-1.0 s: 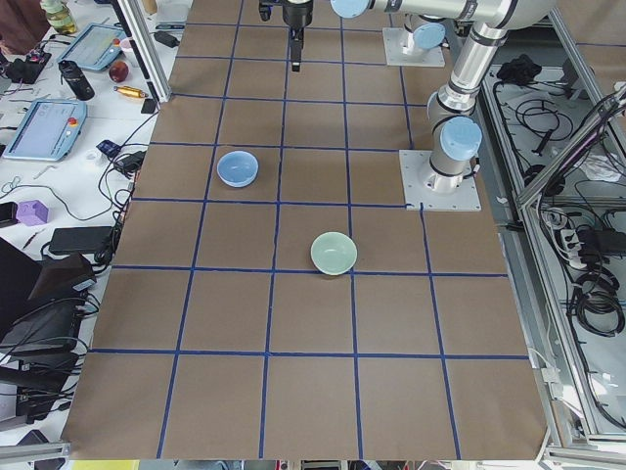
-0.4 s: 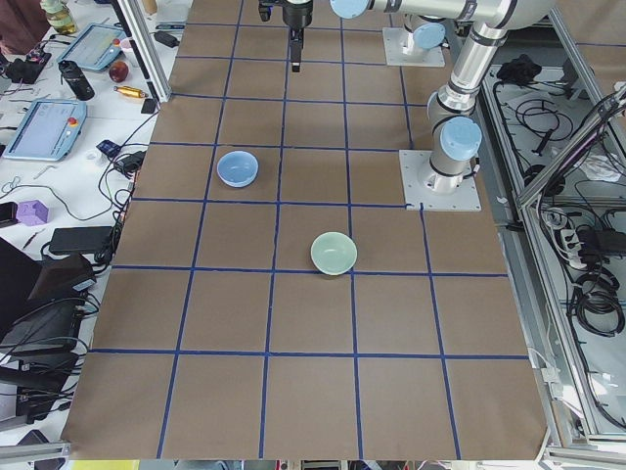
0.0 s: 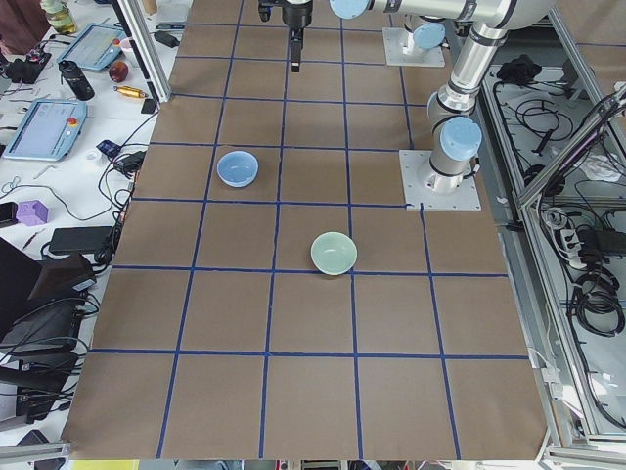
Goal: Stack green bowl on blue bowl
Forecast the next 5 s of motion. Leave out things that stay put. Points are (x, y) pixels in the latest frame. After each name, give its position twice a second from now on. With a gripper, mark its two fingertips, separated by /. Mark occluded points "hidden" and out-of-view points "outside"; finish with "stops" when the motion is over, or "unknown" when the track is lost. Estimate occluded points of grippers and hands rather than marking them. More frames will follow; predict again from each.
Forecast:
green bowl: (334, 253) (334, 253) (334, 253) (334, 253) (334, 253) (334, 253) (334, 253) (334, 253) (334, 253) (325, 245) (312, 232)
robot gripper: (295, 72)/(295, 63) (292, 78)/(293, 68) (290, 85)/(291, 75) (295, 121)/(296, 111) (300, 158)/(300, 146) (305, 194)/(305, 181) (323, 250)/(323, 235) (335, 286)/(335, 270) (332, 285)/(332, 269) (321, 274)/(322, 261) (305, 258)/(306, 248)

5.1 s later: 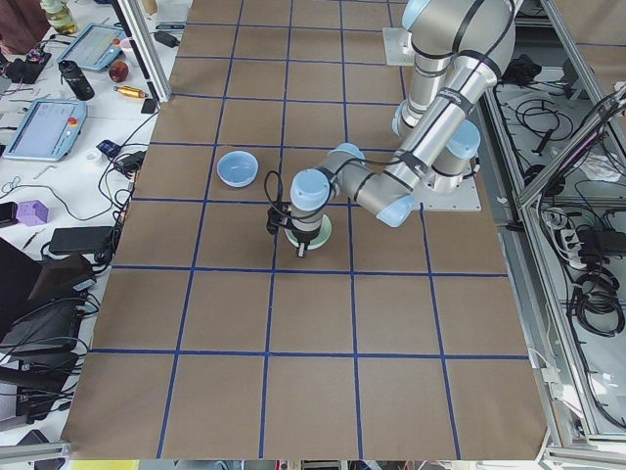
green bowl: (308, 229) (280, 199) (252, 170) (237, 158) (237, 164) stops
robot gripper: (301, 254)/(302, 245) (274, 222)/(275, 214) (247, 189)/(247, 183) (233, 176)/(234, 169) (234, 181)/(235, 173) (241, 161)/(242, 152) (250, 136)/(251, 126) (259, 116)/(260, 105) (269, 104)/(270, 93) (279, 92)/(279, 81) (287, 83)/(287, 72)

